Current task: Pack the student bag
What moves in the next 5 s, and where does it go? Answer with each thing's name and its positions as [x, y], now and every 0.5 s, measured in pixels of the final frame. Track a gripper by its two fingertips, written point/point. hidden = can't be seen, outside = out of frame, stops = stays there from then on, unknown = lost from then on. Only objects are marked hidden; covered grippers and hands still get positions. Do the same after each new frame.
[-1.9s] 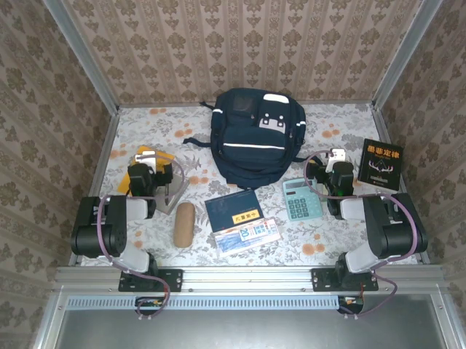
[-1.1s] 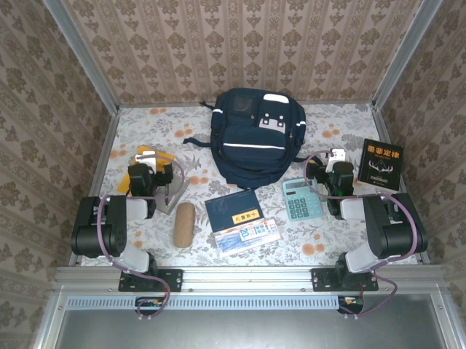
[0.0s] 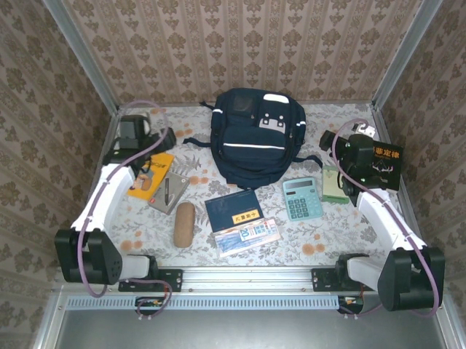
navy backpack: [257, 137] [257, 137] [256, 137] [253, 137] [248, 137] [247, 137] [247, 138] [245, 138] [245, 138] [244, 137] [239, 135]
robot's left gripper: [145, 143]/[169, 135] [207, 176]/[226, 170] [223, 172]/[240, 164] [224, 168]/[224, 168] [205, 163]/[205, 163] [205, 163]/[205, 163] [217, 154]/[228, 155] [265, 167]/[273, 173] [265, 169]/[266, 171] [263, 162]/[263, 162] [257, 146]/[257, 146]
robot's right gripper: [331, 133]/[355, 144] [314, 142]/[337, 151] [296, 145]/[320, 151] [291, 146]/[311, 149] [286, 152]/[293, 153] [280, 154]/[289, 156] [284, 153]/[293, 156] [306, 150]/[315, 155] [308, 153]/[317, 158] [305, 152]/[314, 157] [286, 157]/[291, 158]

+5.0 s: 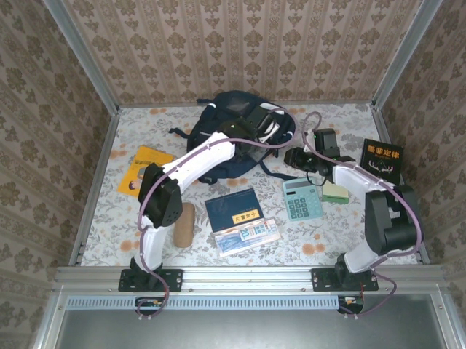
robot's left gripper: [256, 146]/[257, 146] [255, 148]/[255, 148] [257, 143]/[257, 143] [257, 138]/[257, 139] [253, 154]/[261, 161] [253, 166]/[262, 175] [259, 170]/[267, 179] [255, 172]/[263, 182] [256, 171]/[256, 171] [252, 159]/[252, 159] [251, 163]/[252, 163]
robot's right gripper: [286, 157]/[290, 159] [273, 156]/[276, 157] [272, 154]/[276, 155] [273, 154]/[275, 155] [286, 150]/[289, 151] [290, 153]/[293, 154] [290, 153]/[294, 155] [292, 154]/[296, 156] [290, 154]/[294, 156] [280, 156]/[285, 157] [279, 159]/[283, 160]

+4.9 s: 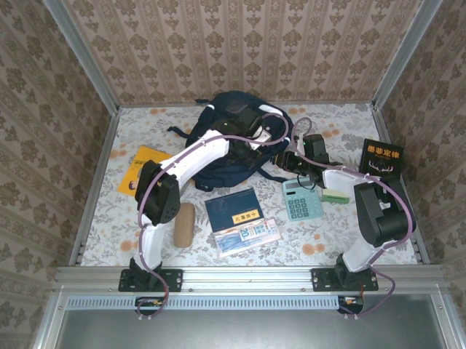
robot's left gripper: [251, 161]/[251, 161] [251, 169]/[258, 176] [250, 173]/[257, 181] [250, 169]/[250, 169] [249, 153]/[249, 153] [251, 148]/[251, 148] [251, 148]/[251, 148] [251, 146]/[251, 146] [250, 140]/[250, 140] stops
robot's right gripper: [278, 159]/[282, 160] [284, 156]/[289, 158] [284, 158]/[289, 159] [283, 158]/[288, 160] [275, 159]/[279, 160] [268, 160]/[270, 161] [272, 152]/[276, 153] [270, 150]/[275, 151] [269, 147]/[274, 149] [264, 145]/[269, 147] [267, 149]/[272, 150]

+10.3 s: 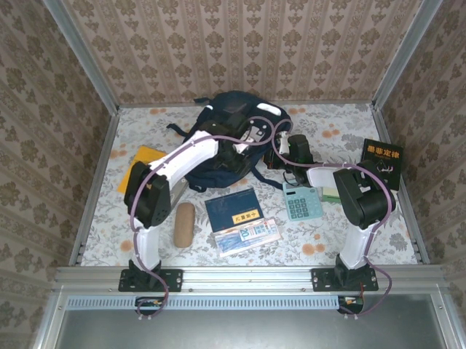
navy backpack: [234, 138] [235, 139] [238, 137] [244, 135] [244, 135] [242, 135] [238, 136] [234, 140] [239, 140] [248, 142] [253, 148]
teal calculator: [302, 198] [302, 198] [302, 198] [302, 198] [302, 198] [302, 198] [302, 198] [302, 198] [302, 198] [303, 202] [304, 218]
robot's left gripper: [228, 161]/[242, 171] [232, 170]/[239, 176] [239, 166]/[239, 166] [237, 162]/[237, 163] [233, 163]/[233, 163] [230, 163]/[230, 163] [224, 160]/[226, 161] [192, 154]/[209, 152] [185, 161]/[198, 152] [201, 151]/[201, 151] [198, 151]/[203, 144]
robot's right gripper: [265, 155]/[265, 155] [266, 155]/[266, 155] [269, 156]/[270, 156] [263, 165]/[264, 165] [254, 164]/[254, 164] [242, 169]/[242, 169] [233, 173]/[234, 173] [228, 180]/[228, 180] [234, 178]/[234, 178] [230, 183]/[231, 183] [220, 187]/[227, 184]

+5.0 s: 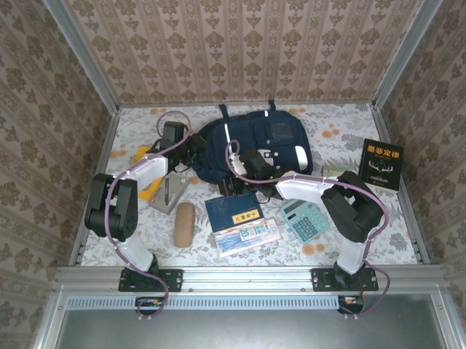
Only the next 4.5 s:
robot's left gripper: [198, 150]/[203, 144] [197, 162]/[210, 158] [207, 198]/[217, 199] [210, 195]/[220, 196] [206, 189]/[215, 189] [211, 184]/[219, 185] [215, 183]/[222, 184] [220, 175]/[220, 175] [215, 172]/[215, 172] [197, 160]/[197, 160]
robot's right gripper: [220, 187]/[227, 185] [238, 170]/[247, 168] [248, 186]/[260, 180] [240, 193]/[251, 183] [240, 181]/[241, 181] [242, 178]/[243, 177] [243, 174]/[243, 174] [241, 172]/[241, 172] [241, 169]/[242, 168] [241, 166]/[241, 165]

